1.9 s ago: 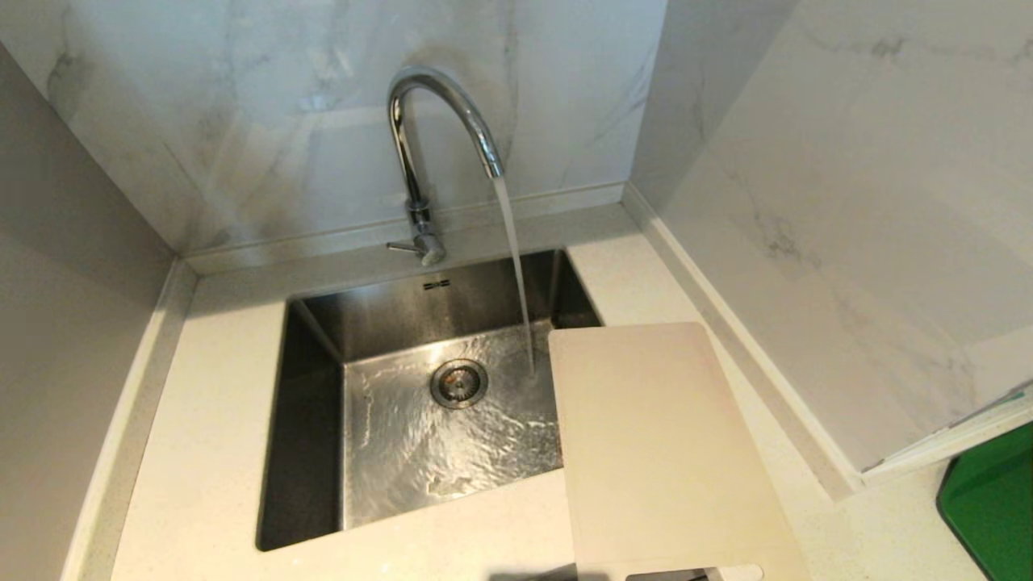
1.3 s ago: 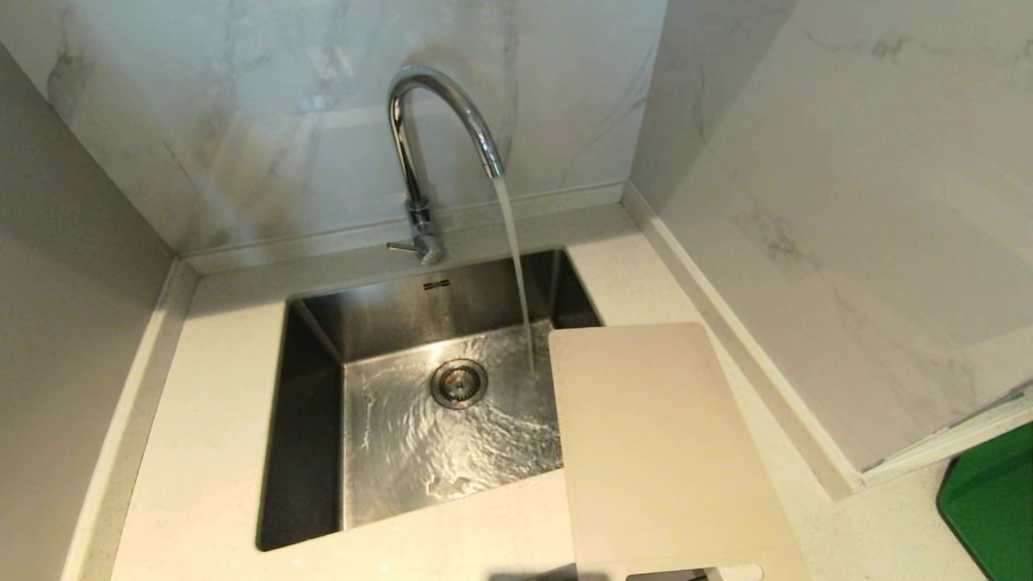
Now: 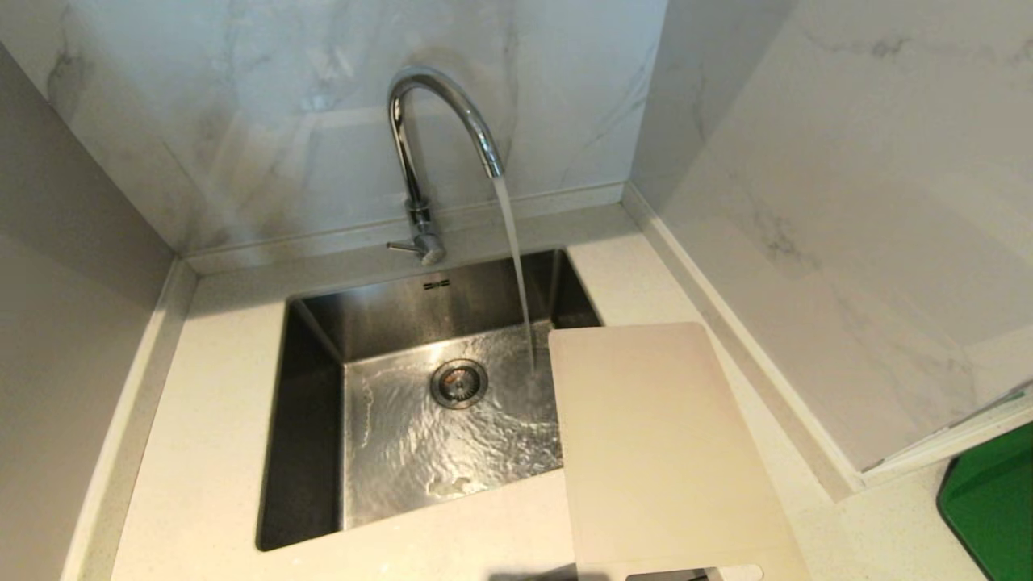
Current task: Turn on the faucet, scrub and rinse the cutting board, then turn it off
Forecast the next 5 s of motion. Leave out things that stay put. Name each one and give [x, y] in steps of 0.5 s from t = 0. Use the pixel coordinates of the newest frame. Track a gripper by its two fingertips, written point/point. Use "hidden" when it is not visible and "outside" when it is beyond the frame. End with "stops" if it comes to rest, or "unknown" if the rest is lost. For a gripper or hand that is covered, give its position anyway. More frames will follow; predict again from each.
robot's right gripper: outside outside [1005, 494]/[1006, 493] [897, 483]/[898, 482] [845, 480]/[846, 479] [821, 517]/[822, 516] [821, 553]/[824, 530] outside/[794, 530] outside/[766, 539] outside/[767, 538] outside/[767, 531]

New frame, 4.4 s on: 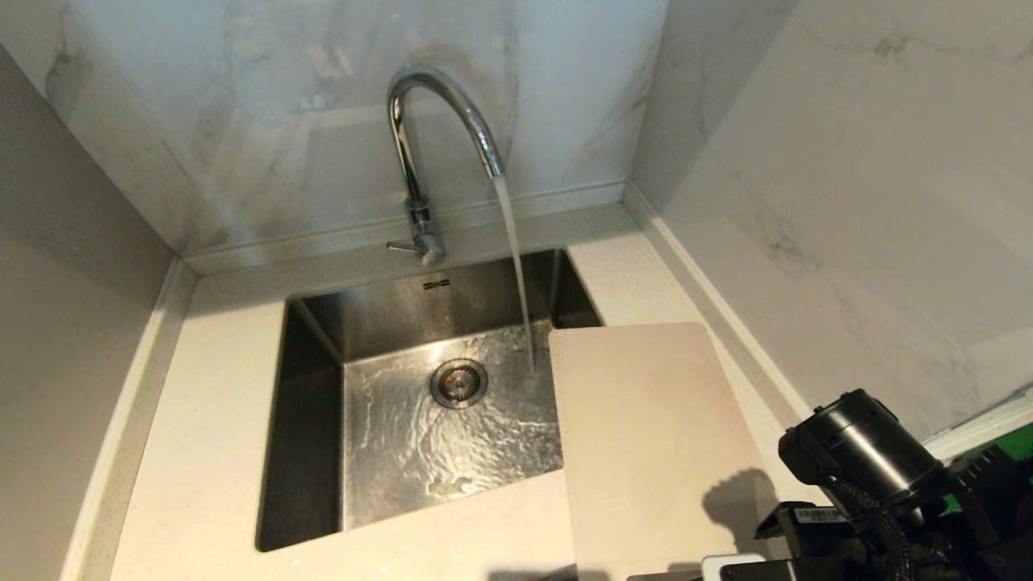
robot's right gripper: outside/[767, 539] outside/[766, 533] outside/[770, 529] outside/[776, 534] outside/[768, 543] outside/[746, 562] outside/[723, 577] outside outside outside outside

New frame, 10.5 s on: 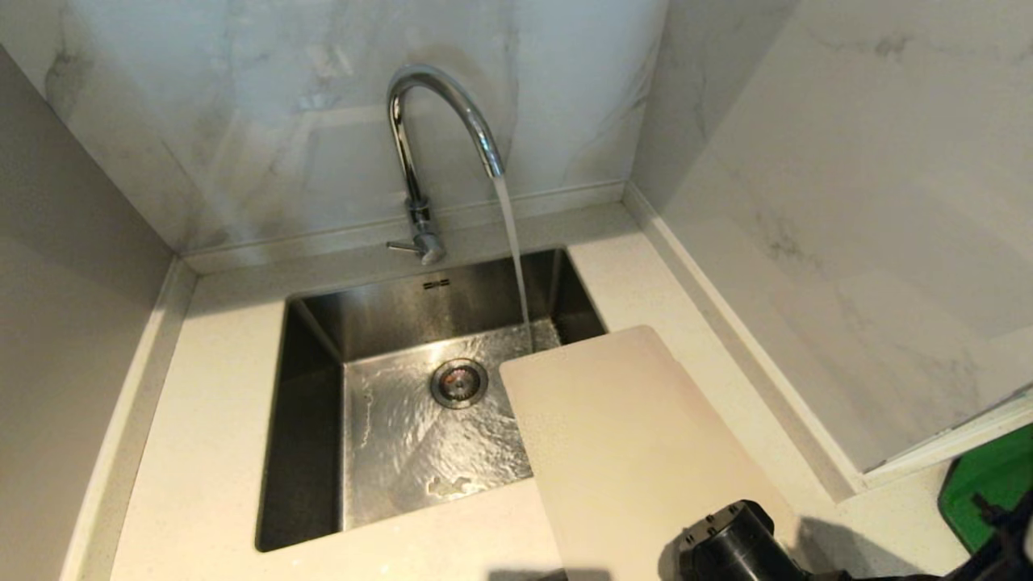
beige cutting board: [649, 466] [674, 454] [688, 445] [700, 438] [711, 436] [718, 433] [724, 420] [729, 406] [729, 398] [726, 394] [719, 391]
robot's right gripper: outside outside [739, 564]/[733, 546] [751, 532]/[745, 517] [768, 512]/[763, 499] [773, 501]/[768, 489] [781, 463]/[777, 453] [799, 447]/[795, 436] [819, 456]/[816, 445] [824, 462]/[821, 450] [811, 438]/[807, 427]

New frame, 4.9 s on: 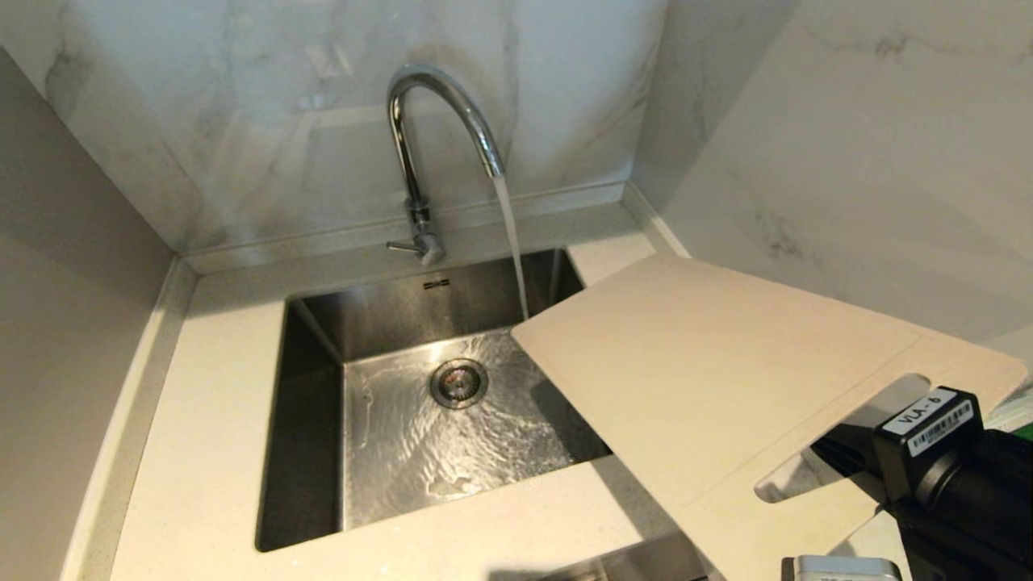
beige cutting board: [723, 391] [689, 395] [638, 416] [586, 429] [538, 448] [510, 462] [493, 452] [485, 415] [488, 393] [493, 381] [489, 381]
robot's right gripper: [816, 439]/[812, 428] [787, 439]/[783, 429] [733, 436]/[727, 427] [695, 444]/[688, 437] [650, 431]/[642, 426] [620, 446]/[612, 443] [598, 442]/[589, 440] [580, 393]/[571, 391] [577, 372]/[569, 370] [574, 339]/[565, 337] [559, 353]/[551, 351]

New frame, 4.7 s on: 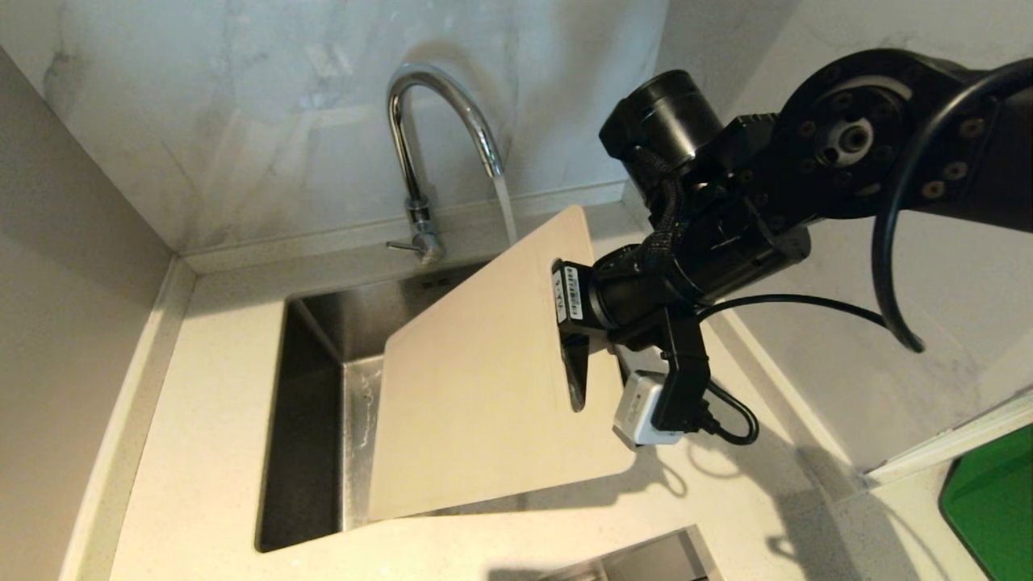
beige cutting board: [496, 376] [490, 376] [503, 344] [497, 339] [494, 338] [491, 338] [488, 334] [485, 330] [475, 346] [450, 359] [425, 331]
robot's right gripper: [567, 344]/[559, 343] [556, 346]/[548, 345] [572, 317]/[565, 316] [569, 317]/[562, 316] [558, 314]/[552, 312] [551, 320]/[545, 318] [551, 311]/[546, 310] [552, 313]/[546, 311] [548, 326]/[543, 324] [516, 338]/[510, 337] [502, 310]/[496, 308]

